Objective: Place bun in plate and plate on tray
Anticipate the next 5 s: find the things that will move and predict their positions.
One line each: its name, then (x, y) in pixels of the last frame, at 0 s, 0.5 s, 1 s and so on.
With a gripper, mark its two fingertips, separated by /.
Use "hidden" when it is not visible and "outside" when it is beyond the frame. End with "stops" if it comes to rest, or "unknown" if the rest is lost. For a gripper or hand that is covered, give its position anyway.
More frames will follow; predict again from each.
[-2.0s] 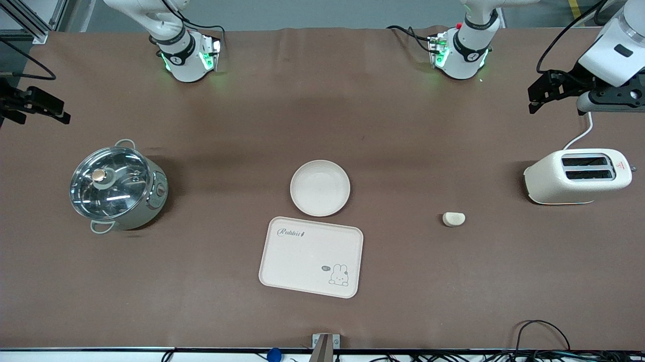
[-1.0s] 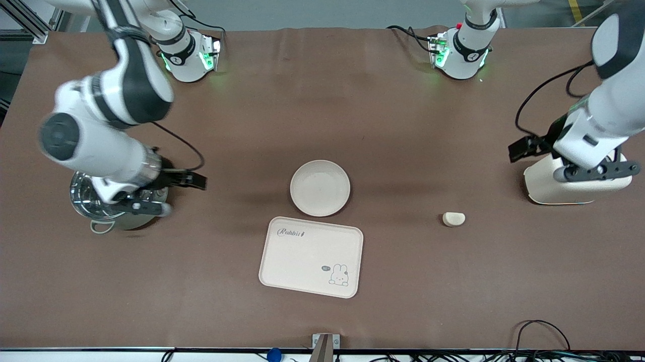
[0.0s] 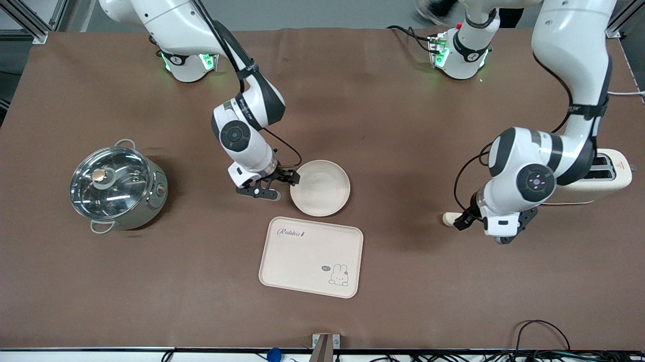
small white bun: (453, 218) (453, 218) (453, 218) (442, 217) (408, 209) hidden hidden hidden (330, 189) (334, 193) (345, 185)
round cream plate: (321, 188) (321, 188) (321, 188) (321, 188) (321, 188) (321, 188) (321, 188) (321, 188) (322, 189) (325, 191) (336, 183)
robot's left gripper: (459, 222)/(478, 201) (452, 230)/(467, 207) (449, 228)/(462, 208) (448, 225)/(454, 216) (404, 218)/(409, 209) (353, 200)/(357, 190) (326, 194)/(330, 183) (327, 209)/(337, 187) (396, 222)/(418, 201) (460, 200)/(493, 185) (507, 151)/(548, 144)
robot's right gripper: (268, 180)/(293, 183) (273, 179)/(298, 183) (279, 175)/(304, 179) (283, 171)/(307, 177) (289, 169)/(313, 175) (283, 181)/(307, 187) (281, 186)/(305, 192) (285, 188)/(302, 191) (292, 190)/(298, 191) (298, 187)/(300, 188) (310, 179)/(311, 179)

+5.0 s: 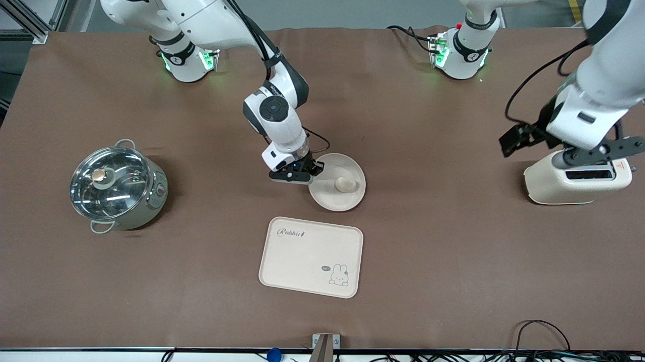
small white bun: (346, 184) (335, 212) (324, 239) (317, 259) stops
round cream plate: (337, 182) (326, 209) (316, 236) (309, 255) stops
robot's left gripper: (506, 153)/(547, 145) (526, 110)/(569, 108) (523, 106)/(566, 105) (524, 105)/(567, 106) (532, 114)/(576, 117) (531, 117)/(575, 120) (530, 120)/(574, 123) (532, 125)/(576, 127) (538, 124)/(582, 126) stops
robot's right gripper: (310, 179)/(311, 179) (315, 197)/(316, 197) (284, 237)/(286, 238) (284, 241)/(285, 242) (283, 243)/(285, 244) (278, 244)/(288, 249) (276, 245)/(289, 252) (247, 234)/(271, 247) (149, 208)/(177, 217) (29, 166)/(67, 173) (12, 139)/(54, 144)

